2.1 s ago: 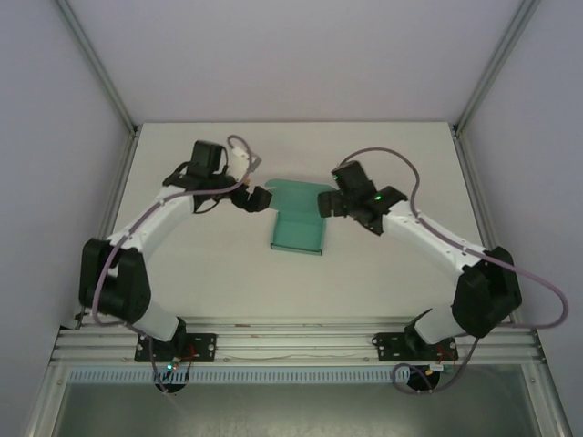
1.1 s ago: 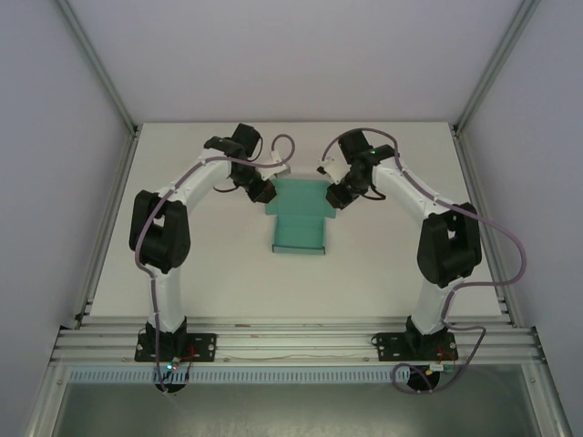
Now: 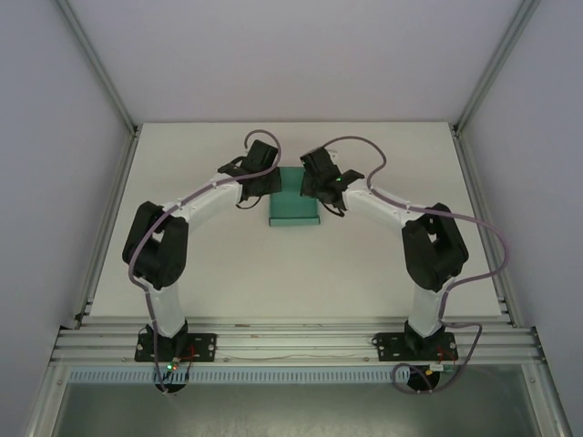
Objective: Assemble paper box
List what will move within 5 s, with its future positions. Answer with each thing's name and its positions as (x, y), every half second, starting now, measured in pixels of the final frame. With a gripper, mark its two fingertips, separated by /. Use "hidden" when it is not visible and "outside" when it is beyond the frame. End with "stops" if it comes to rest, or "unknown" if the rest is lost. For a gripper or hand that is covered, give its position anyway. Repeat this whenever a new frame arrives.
green paper box: (294, 197) (293, 207) (291, 217) (290, 223) (289, 227) (289, 230) (295, 228) (300, 226) (301, 221) (299, 212) (297, 203)
robot's left gripper: (275, 182)/(276, 182) (278, 187)/(279, 186) (272, 213)/(290, 212) (245, 200)/(277, 196) (246, 220)/(268, 211) (262, 226)/(274, 220) (275, 222)/(283, 218) (282, 217)/(285, 215) (280, 217)/(282, 216) (275, 215)/(280, 213) (270, 172)/(290, 185)
robot's right gripper: (308, 183)/(308, 183) (309, 190)/(309, 190) (309, 206)/(309, 206) (304, 212)/(304, 212) (304, 216)/(304, 216) (309, 237)/(319, 232) (318, 245)/(347, 235) (322, 208)/(348, 210) (306, 215)/(323, 222) (307, 215)/(314, 220) (309, 194)/(316, 200)

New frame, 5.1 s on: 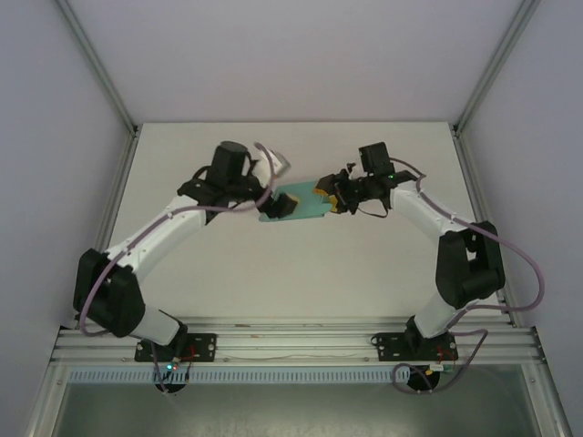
green paper box: (297, 201) (302, 212) (302, 210) (300, 210) (298, 221) (299, 237) (303, 236) stops
robot's left gripper: (282, 177)/(299, 202) (280, 194)/(286, 229) (279, 198)/(283, 226) (282, 204)/(283, 218) (279, 219)/(280, 233) (281, 239)/(283, 250) (288, 234)/(289, 245) (290, 232)/(291, 243) (288, 231)/(290, 242) (290, 229)/(292, 240) (292, 223)/(296, 241)
robot's right gripper: (312, 192)/(318, 200) (315, 202)/(321, 212) (313, 199)/(318, 211) (313, 196)/(320, 214) (351, 176)/(376, 191) (350, 208)/(374, 188) (330, 217)/(339, 202) (327, 218)/(329, 215) stops

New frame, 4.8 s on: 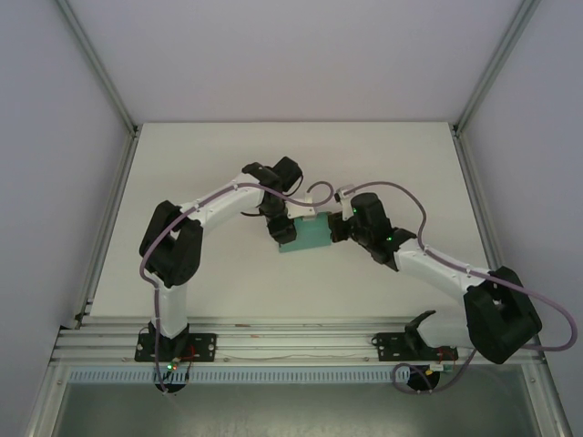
robot's left gripper: (290, 227)/(293, 240) (288, 211)/(298, 239) (259, 211)/(274, 223) (273, 217)/(275, 218) (276, 218)/(277, 218) (279, 222)/(279, 222) (282, 223)/(282, 223) (281, 224)/(281, 224) (281, 227)/(281, 227) (286, 243)/(286, 243) (290, 235)/(291, 235)
robot's right gripper: (326, 216)/(326, 216) (325, 217)/(325, 217) (322, 215)/(322, 215) (322, 215)/(322, 215) (323, 219)/(323, 218) (325, 224)/(325, 224) (327, 224)/(327, 224) (325, 223)/(325, 223) (325, 223)/(325, 223) (328, 226)/(328, 226) (327, 230)/(344, 222)

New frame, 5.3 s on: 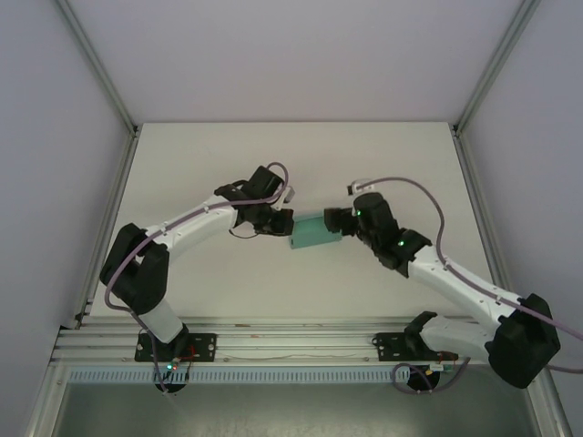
green paper box: (315, 229) (318, 228) (317, 229) (317, 230) (318, 231) (319, 229) (319, 227) (322, 226) (323, 226) (323, 224) (322, 218)
robot's left gripper: (293, 232)/(294, 232) (295, 230)/(295, 230) (277, 232)/(299, 236) (277, 221)/(296, 218) (287, 231)/(299, 230) (294, 228)/(301, 232) (290, 219)/(298, 223) (283, 207)/(306, 216) (238, 179)/(268, 176) (202, 207)/(232, 198) (197, 208)/(228, 199)
robot's right gripper: (326, 213)/(351, 202) (332, 206)/(347, 204) (332, 208)/(340, 207) (333, 207)/(337, 206) (333, 205)/(336, 204) (335, 205)/(337, 205) (337, 204)/(337, 204) (335, 202)/(346, 202) (324, 200)/(349, 186) (315, 224)/(315, 194) (314, 223)/(313, 206)

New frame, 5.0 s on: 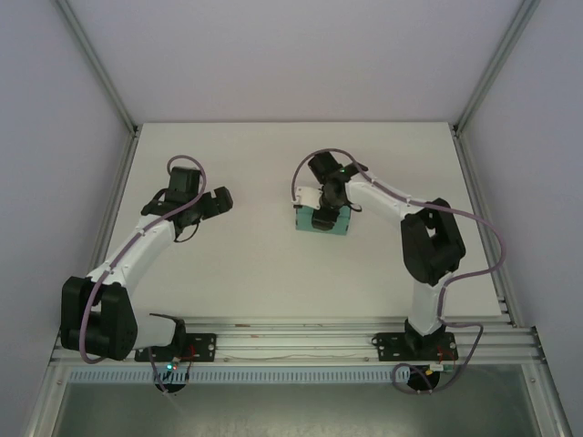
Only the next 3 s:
green paper box: (322, 218) (311, 221) (302, 222) stops
robot's left gripper: (197, 208)/(228, 199) (193, 212)/(223, 203) (192, 213)/(223, 204) (184, 201)/(216, 193) (168, 204)/(201, 199) (165, 210)/(197, 204) (166, 204)/(198, 199)
robot's right gripper: (314, 223)/(313, 206) (299, 212)/(297, 198) (298, 240)/(295, 209) (324, 202)/(346, 173) (385, 209)/(417, 208) (397, 199)/(428, 203) (397, 197)/(428, 201)

